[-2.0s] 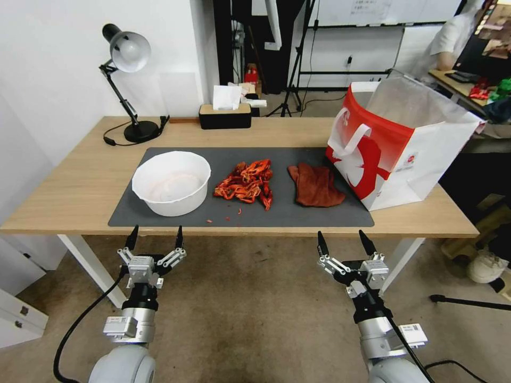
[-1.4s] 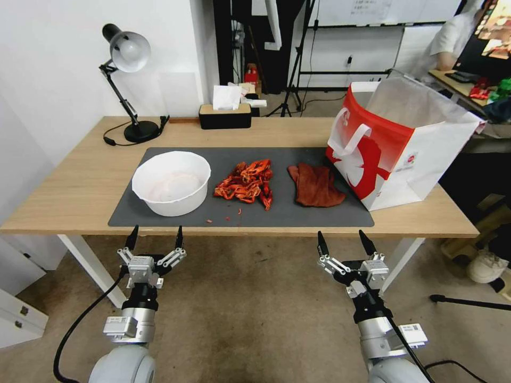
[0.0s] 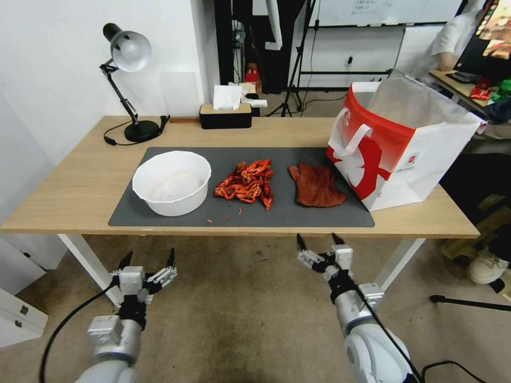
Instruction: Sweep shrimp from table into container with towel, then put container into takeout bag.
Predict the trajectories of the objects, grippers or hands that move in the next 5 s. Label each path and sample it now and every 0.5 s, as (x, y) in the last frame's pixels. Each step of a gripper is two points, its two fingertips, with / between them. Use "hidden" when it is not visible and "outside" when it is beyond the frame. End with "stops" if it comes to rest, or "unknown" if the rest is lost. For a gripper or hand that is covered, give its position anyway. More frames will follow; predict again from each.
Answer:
white plastic bowl: (172, 184) (172, 184) (172, 184) (172, 184) (172, 184) (172, 184) (171, 182) (168, 177) (174, 198) (198, 262) (211, 298)
robot's left gripper: (131, 255)/(171, 253) (132, 251)/(172, 249) (121, 179)/(159, 196) (153, 198)/(154, 238) (158, 186)/(153, 223) (168, 189)/(158, 223) (170, 196)/(162, 215) (163, 209)/(162, 211) (149, 209)/(149, 209) (177, 305)/(177, 305) (176, 313)/(176, 313)
robot's right gripper: (333, 233)/(299, 234) (341, 234)/(305, 234) (345, 233)/(309, 234) (338, 232)/(303, 236) (340, 235)/(304, 239) (343, 237)/(307, 241) (343, 240)/(307, 244) (342, 240)/(307, 244) (342, 238)/(306, 242) (347, 231)/(311, 237) (346, 214)/(310, 219)

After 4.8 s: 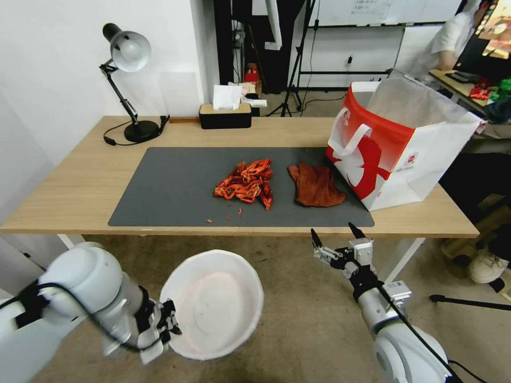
white plastic bowl: (212, 304) (211, 289) (211, 274) (210, 263) (210, 265) (212, 265) (213, 264) (211, 266) (216, 269) (224, 264) (226, 263)
reddish-brown towel: (315, 186) (315, 186) (315, 186) (315, 186) (314, 186) (312, 186) (304, 165) (286, 133) (271, 147) (266, 158) (265, 164)
robot's left gripper: (178, 334)/(178, 334) (188, 304)/(188, 304) (195, 290)/(195, 290) (191, 292)/(191, 292) (192, 292)/(191, 293) (193, 293)/(193, 293) (195, 293)/(195, 293) (193, 294)/(193, 294) (195, 295)/(195, 295) (200, 286)/(200, 286) (206, 285)/(206, 285)
robot's right gripper: (349, 226)/(313, 232) (349, 192)/(314, 196) (338, 161)/(305, 164) (336, 163)/(305, 165) (332, 183)/(302, 184) (322, 186)/(306, 186) (310, 167)/(308, 168) (291, 131)/(290, 132) (274, 145)/(273, 146) (272, 163)/(272, 164) (276, 172)/(275, 174)

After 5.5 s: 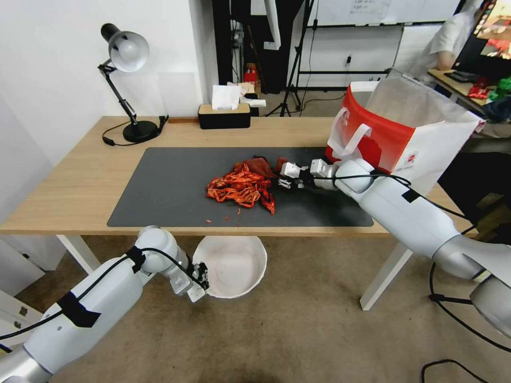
white plastic bowl: (229, 263) (231, 263) (241, 262) (247, 255) (246, 252) (244, 252) (240, 252) (238, 252) (237, 251) (233, 253) (222, 257)
pile of red shrimp: (241, 188) (240, 193) (240, 197) (239, 201) (238, 205) (235, 210) (230, 215) (228, 216) stops
reddish-brown towel: (264, 170) (264, 177) (266, 182) (269, 187) (271, 195) (273, 203) (276, 211) (278, 223) (280, 238) (282, 244) (278, 207)
robot's left gripper: (207, 285)/(206, 285) (207, 284)/(207, 284) (218, 286)/(217, 286) (225, 275)/(225, 275) (221, 273)/(221, 274) (220, 275)/(219, 275) (215, 275)/(215, 275) (213, 273)/(213, 273) (212, 273)/(212, 273) (211, 275)/(211, 275) (198, 282)/(198, 282)
robot's right gripper: (269, 179)/(269, 181) (268, 185)/(268, 186) (271, 193)/(271, 195) (273, 196)/(273, 198) (276, 205)/(276, 207) (279, 213)/(278, 215) (279, 221)/(279, 223) (283, 230)/(282, 232) (288, 245)/(287, 247) (286, 258)/(286, 260) (296, 204)/(295, 206)

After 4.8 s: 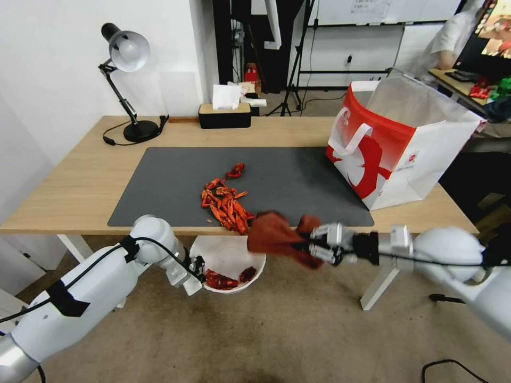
white plastic bowl: (228, 256) (214, 258) (210, 257) (207, 256) (208, 255) (207, 253) (209, 253) (213, 253) stops
pile of red shrimp: (226, 218) (224, 218) (224, 218) (224, 218) (223, 218) (223, 220) (223, 223) (223, 228) (222, 234) (219, 241) (218, 245)
reddish-brown towel: (281, 238) (275, 161) (259, 158) (244, 154) (238, 161) (237, 171) (236, 179) (235, 184) (234, 190) (234, 196) (239, 201)
robot's left gripper: (205, 279)/(205, 279) (189, 282)/(189, 282) (184, 282)/(184, 282) (184, 281)/(184, 281) (184, 280)/(184, 280) (184, 279)/(184, 279) (184, 277)/(184, 277) (194, 275)/(194, 275) stops
robot's right gripper: (289, 244)/(289, 247) (281, 160)/(280, 161) (257, 148)/(256, 150) (249, 157)/(248, 159) (245, 166)/(244, 168) (242, 176)/(242, 178) (245, 183)/(245, 185) (244, 187)/(244, 189) (241, 193)/(241, 195) (242, 201)/(242, 203) (247, 206)/(247, 208)

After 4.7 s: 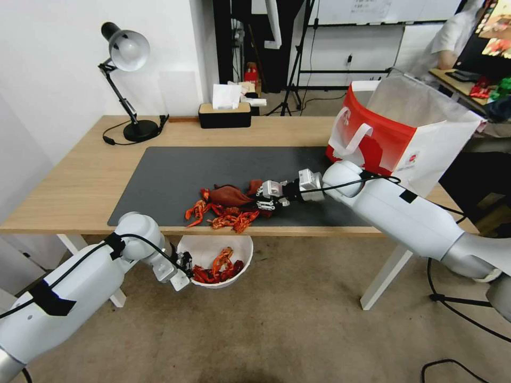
white plastic bowl: (215, 251) (214, 252) (214, 253) (215, 253) (211, 254) (202, 254) (193, 254) (187, 252) (188, 250) (187, 251) (187, 255)
pile of red shrimp: (219, 243) (217, 246) (215, 251) (213, 255) (211, 257) (205, 256) (199, 255) (196, 254) (196, 257) (196, 263) (196, 266)
reddish-brown towel: (235, 198) (241, 203) (239, 215) (236, 227) (227, 229) (226, 178) (215, 177) (203, 193) (194, 214) (188, 217) (206, 186)
robot's left gripper: (191, 275)/(191, 275) (190, 276)/(190, 276) (190, 276)/(190, 276) (189, 276)/(189, 276) (187, 278)/(187, 278) (179, 279)/(179, 279) (163, 281)/(163, 281) (166, 279)/(166, 279) (164, 277)/(164, 277) (165, 276)/(165, 276) (164, 282)/(164, 282)
robot's right gripper: (244, 202)/(244, 204) (248, 210)/(248, 212) (251, 216)/(251, 218) (245, 234)/(245, 236) (238, 238)/(238, 241) (237, 170)/(237, 172) (219, 179)/(218, 180) (213, 202)/(213, 204) (206, 221)/(206, 223) (201, 243)/(201, 245) (214, 165)/(212, 167)

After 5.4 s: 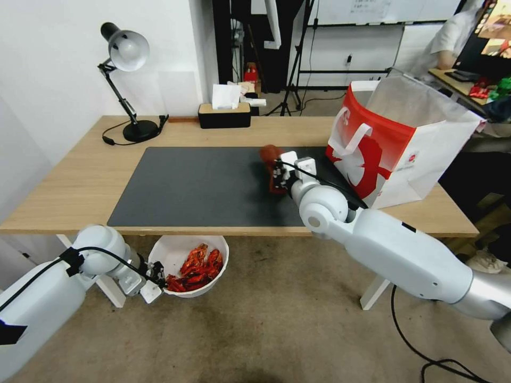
white plastic bowl: (188, 259) (188, 261) (190, 264) (191, 269) (195, 275) (187, 270) (176, 262) (181, 222) (189, 188) (217, 159) (249, 132)
pile of red shrimp: (196, 271) (196, 273) (198, 275) (200, 281) (203, 287) (198, 281) (190, 273) (191, 236) (194, 202) (219, 172) (248, 144)
reddish-brown towel: (275, 168) (284, 184) stops
robot's left gripper: (165, 286)/(165, 287) (165, 288)/(165, 288) (166, 291)/(166, 291) (167, 296)/(167, 296) (171, 301)/(171, 301) (169, 311)/(168, 311) (154, 307)/(154, 307) (167, 257)/(167, 257) (175, 229)/(175, 229) (211, 205)/(211, 205) (251, 170)/(251, 170)
robot's right gripper: (282, 167)/(279, 168) (297, 165)/(276, 169) (315, 159)/(283, 163) (364, 219)/(326, 220) (354, 275)/(319, 275) (347, 268)/(313, 273) (341, 261)/(308, 267) (334, 265)/(301, 275) (333, 261)/(298, 269) (336, 259)/(301, 267) (343, 260)/(308, 267)

